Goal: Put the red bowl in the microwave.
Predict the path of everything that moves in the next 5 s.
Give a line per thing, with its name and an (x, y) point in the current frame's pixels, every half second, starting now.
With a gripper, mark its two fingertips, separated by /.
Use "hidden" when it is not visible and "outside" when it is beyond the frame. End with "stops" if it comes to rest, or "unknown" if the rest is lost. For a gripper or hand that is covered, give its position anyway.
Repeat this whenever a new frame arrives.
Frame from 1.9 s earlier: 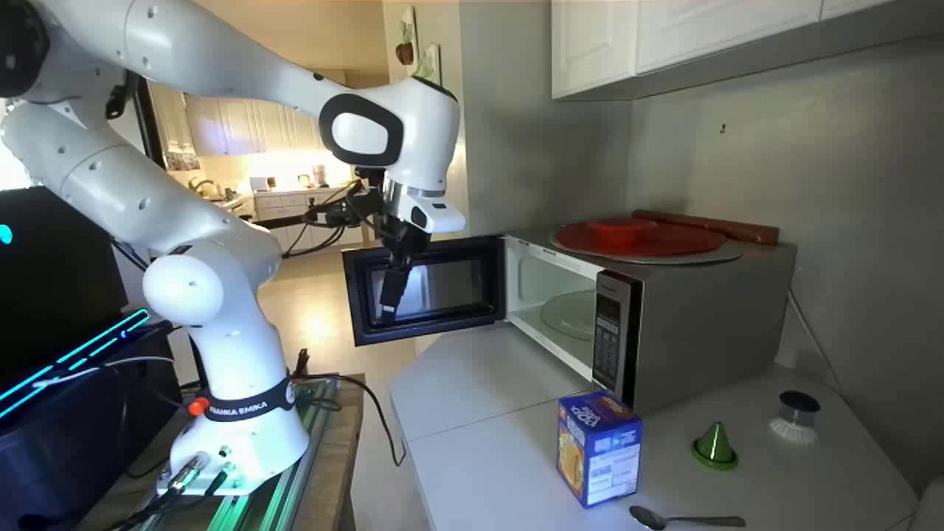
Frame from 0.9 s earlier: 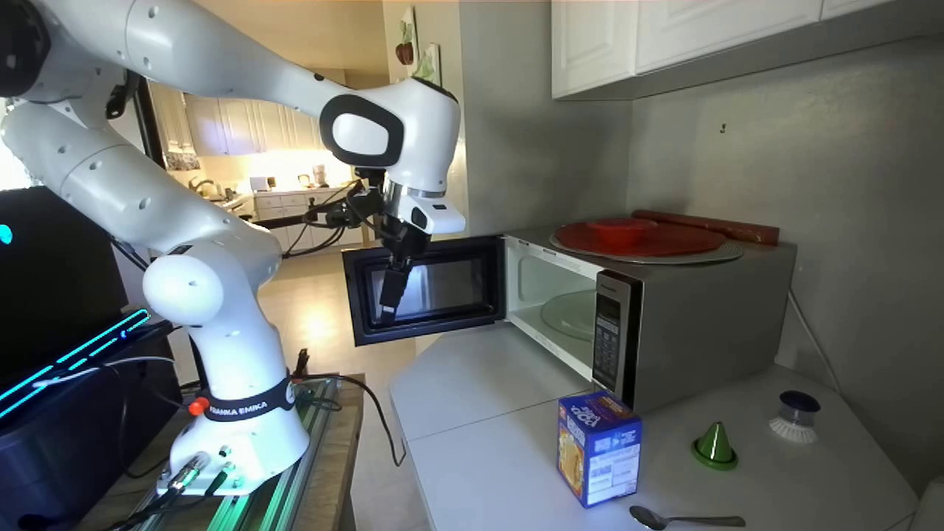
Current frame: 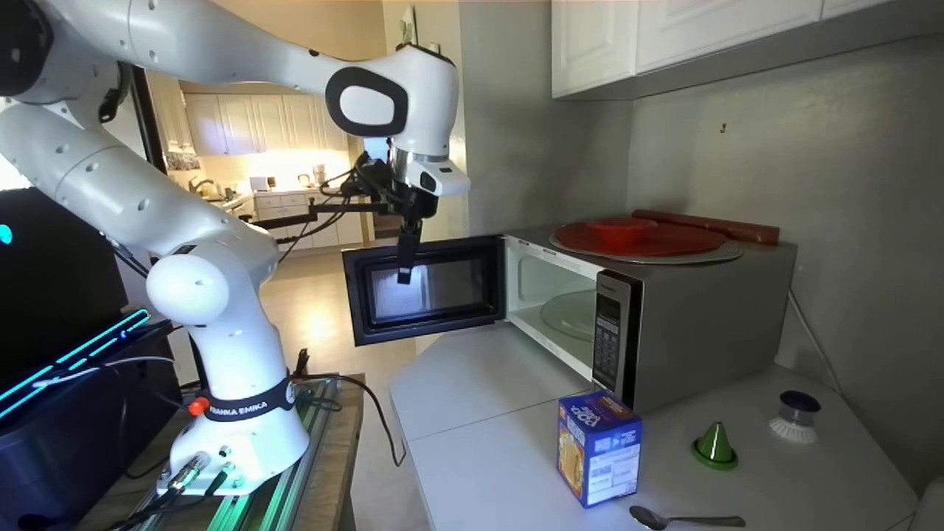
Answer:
gripper: (404, 284)/(410, 261) (427, 189)/(430, 166) (441, 178)/(444, 155) (456, 175)/(459, 150) (511, 163)/(511, 137) (557, 179)/(557, 153) (586, 202)/(588, 174) (595, 209)/(598, 181) (611, 219)/(615, 190) (628, 234)/(633, 204) (630, 238)/(635, 208)

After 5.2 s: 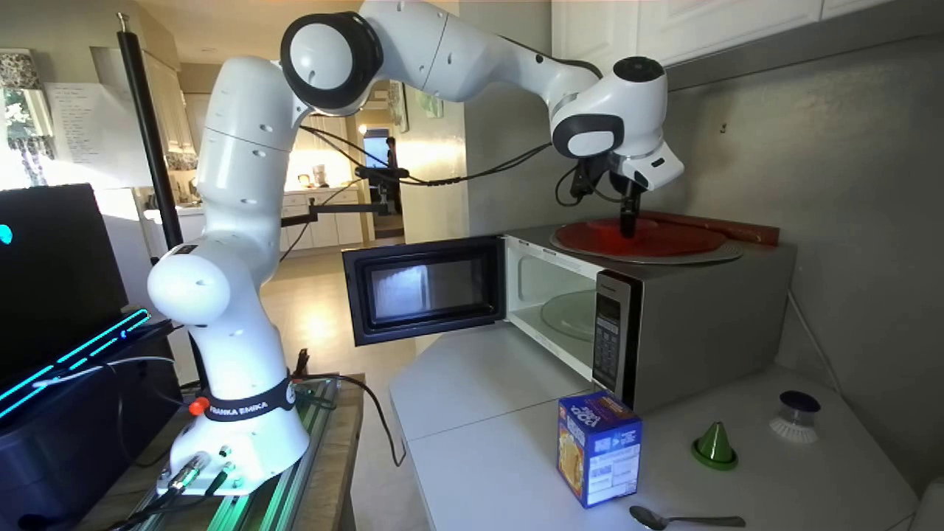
red bowl: (621, 232) (621, 232) (621, 232) (616, 237) (607, 245) (599, 252) (556, 263) (523, 263) (524, 271) (535, 281) (538, 288)
gripper: (628, 237)/(633, 207) (628, 235)/(631, 216) (626, 240)/(630, 223) (628, 236)/(629, 232) (632, 230)/(632, 229) (615, 255)/(615, 254) (572, 267)/(572, 265) (530, 263)/(529, 262) (528, 265)/(528, 264) (541, 293)/(541, 292) (535, 294)/(535, 293)

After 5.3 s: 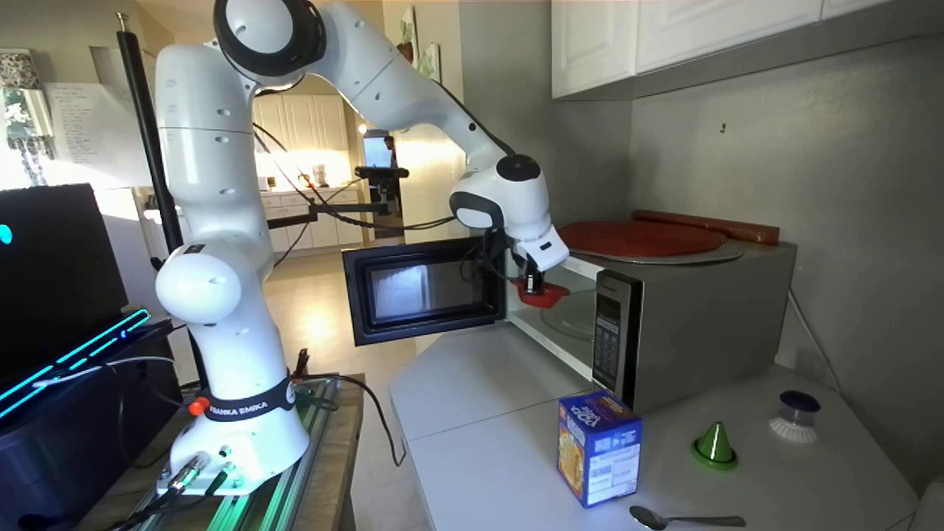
red bowl: (540, 292) (544, 306) (551, 304) (561, 306) (568, 308) (573, 312) stops
gripper: (539, 296)/(539, 295) (538, 310)/(539, 309) (543, 307)/(543, 306) (554, 311)/(555, 310) (562, 317)/(562, 316) (568, 312)/(568, 310) (562, 327)/(565, 310) (548, 346)/(554, 315) (533, 341)/(539, 310) (509, 349)/(515, 316) (473, 365)/(479, 332)

